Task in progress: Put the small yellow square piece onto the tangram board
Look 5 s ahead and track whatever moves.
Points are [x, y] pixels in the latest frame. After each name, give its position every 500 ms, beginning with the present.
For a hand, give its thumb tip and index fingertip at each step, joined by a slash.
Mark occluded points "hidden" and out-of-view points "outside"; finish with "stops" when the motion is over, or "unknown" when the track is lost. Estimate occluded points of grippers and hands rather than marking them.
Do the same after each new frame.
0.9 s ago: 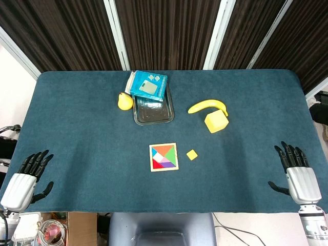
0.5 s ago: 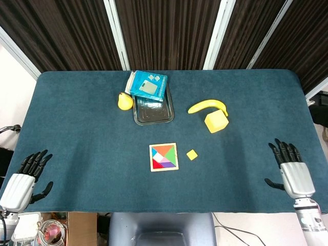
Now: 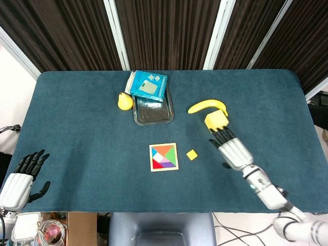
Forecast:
small yellow square piece: [192, 155] [192, 155] [192, 155] [192, 155] [189, 154] [174, 156] [158, 158] [158, 158] [158, 158] hidden hidden
left robot hand: [49, 182]/[49, 154] [48, 181]/[48, 154] [48, 180]/[47, 153] [47, 180]/[46, 153] [46, 180]/[46, 153] [44, 180]/[43, 152] stops
right robot hand: [223, 164]/[210, 140] [192, 146]/[188, 133] [188, 145]/[183, 133] [186, 146]/[181, 134] [183, 146]/[178, 133] [168, 148]/[162, 134] [151, 151]/[144, 138] stops

